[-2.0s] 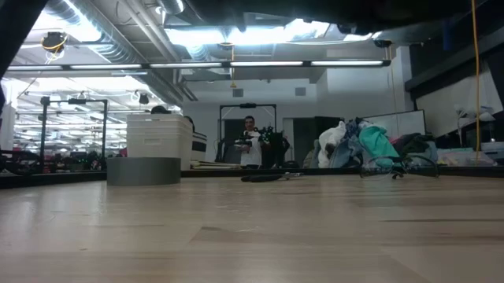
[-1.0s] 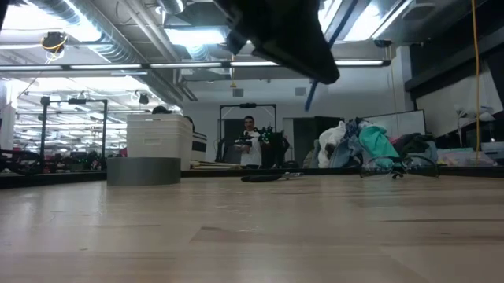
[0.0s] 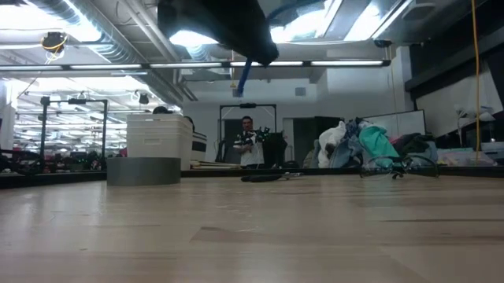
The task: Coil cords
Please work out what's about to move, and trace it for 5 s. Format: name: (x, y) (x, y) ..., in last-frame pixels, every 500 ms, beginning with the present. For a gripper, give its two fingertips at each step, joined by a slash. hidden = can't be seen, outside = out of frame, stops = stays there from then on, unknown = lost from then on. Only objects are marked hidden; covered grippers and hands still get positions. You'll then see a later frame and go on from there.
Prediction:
black cable spool: hidden (362, 8) (334, 9) (311, 7) (309, 8) (304, 6) (307, 7) (309, 5) (316, 4) (318, 4) (320, 3)
blue cable: (264, 28) (251, 22) hidden hidden (357, 8) (346, 9) (342, 9) (342, 7) hidden hidden hidden
robot's left gripper: (269, 59)/(269, 58) (275, 12)/(275, 12) outside outside outside outside outside outside outside outside outside

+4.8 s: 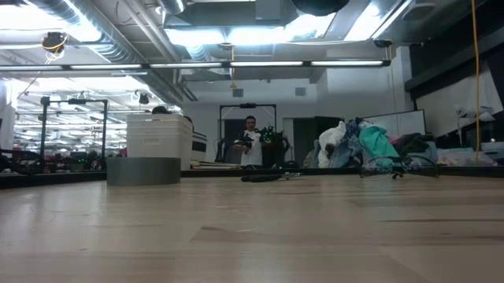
black cable spool: (320, 3) (321, 2) (325, 3) (330, 4) (334, 5) (339, 6) (349, 7) (352, 9) (352, 11) (355, 14) (365, 18)
robot's left gripper: outside outside outside outside outside outside outside outside (387, 16)/(387, 16) (376, 31)/(376, 31) (379, 22)/(379, 22)

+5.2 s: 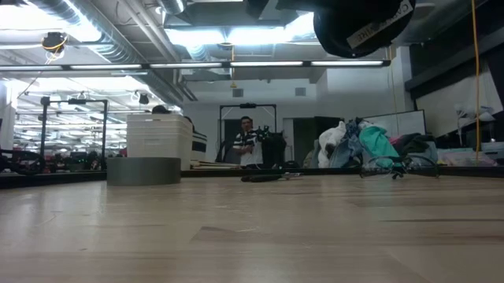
black cable spool: (365, 16) (368, 16) (365, 28) (335, 99) (320, 141) (283, 155) (257, 176) stops
blue cable: hidden hidden hidden (331, 71) (313, 117) (292, 136) (269, 159) (269, 156) stops
robot's left gripper: (379, 22)/(379, 22) (389, 8)/(390, 8) (381, 31)/(381, 31) (334, 112)/(334, 112) (314, 143)/(314, 143) (318, 140)/(318, 140) (317, 141)/(318, 141) (312, 141)/(312, 142) (312, 139)/(312, 140) (318, 132)/(318, 132) (322, 126)/(323, 126)
robot's right gripper: outside outside outside (333, 70)/(333, 70) (326, 107)/(323, 107) (328, 108)/(322, 108) (351, 115)/(342, 114) outside/(466, 2) outside (353, 43)/(347, 57) (310, 69)/(305, 94)

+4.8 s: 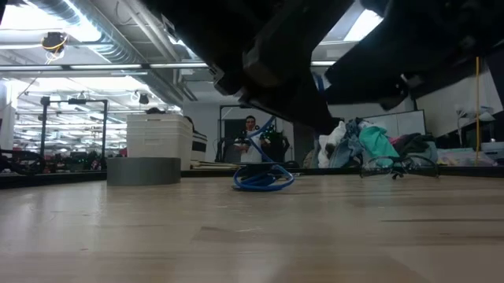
black cable spool: (257, 176) (257, 176) (257, 176) (257, 176) (257, 176) (257, 176) (248, 177) (243, 177) (243, 177) (243, 177) (248, 176)
blue cable: (270, 152) (270, 152) (274, 149) (277, 147) (280, 145) (281, 146) (289, 145) (293, 144) stops
robot's left gripper: (322, 126)/(323, 126) (322, 126)/(322, 126) (322, 127)/(322, 127) (314, 125)/(326, 129) (230, 78)/(237, 72) (212, 90)/(222, 92) (234, 118)/(237, 117) (221, 154)/(223, 152) (232, 149)/(236, 141) (219, 165)/(225, 153) (230, 164)/(235, 149)
robot's right gripper: (324, 77)/(319, 96) (306, 71)/(302, 88) (306, 81)/(306, 82) (312, 87)/(312, 88) (315, 87)/(314, 87) (313, 86)/(313, 87) (354, 124)/(353, 124) stops

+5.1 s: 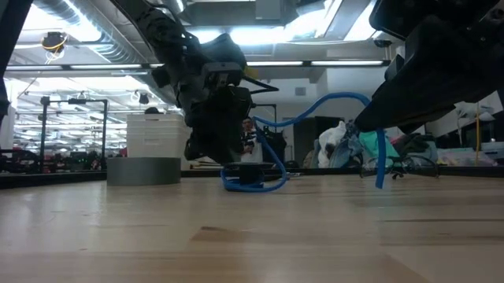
black cable spool: (250, 176) (250, 176) (251, 176) (255, 172) (250, 153) (200, 115) (154, 78) (118, 43) (148, 24) (191, 12) (226, 5)
blue cable: (295, 143) (295, 143) (295, 143) (295, 144) (288, 143) (261, 125) (232, 105) (193, 80) (217, 60) (248, 40) (268, 17)
robot's left gripper: (230, 164)/(236, 151) (233, 165)/(241, 153) (241, 170)/(248, 157) (252, 158)/(253, 155) (254, 136)/(254, 136) (205, 96)/(205, 96) (153, 53)/(153, 53) outside (133, 28)/(133, 28) outside outside
robot's right gripper: (354, 121)/(354, 122) (354, 121)/(353, 122) (353, 121)/(352, 121) (353, 121)/(353, 122) (355, 123)/(354, 123) (368, 75)/(368, 76) outside outside outside outside outside

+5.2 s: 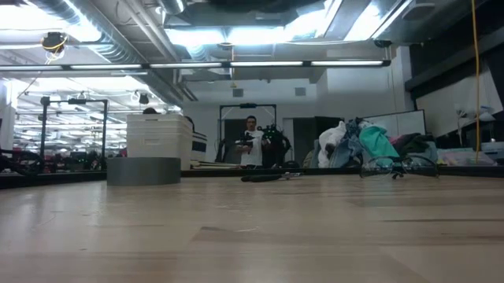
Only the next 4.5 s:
black cable spool: (240, 2) hidden (175, 80) (164, 90) (164, 89) (165, 86) (160, 72) (186, 30) hidden hidden
blue cable: (276, 8) hidden (240, 184) (260, 205) (260, 205) (260, 205) (206, 165) (278, 46) (477, 18) (454, 27)
robot's left gripper: outside outside (151, 55)/(151, 55) (151, 65)/(151, 65) (147, 66)/(147, 66) (149, 63)/(149, 63) (134, 49)/(134, 49) outside outside outside
robot's right gripper: outside outside outside outside/(357, 12) (356, 205)/(332, 185) (362, 240)/(358, 235) (365, 67)/(363, 68) outside outside outside

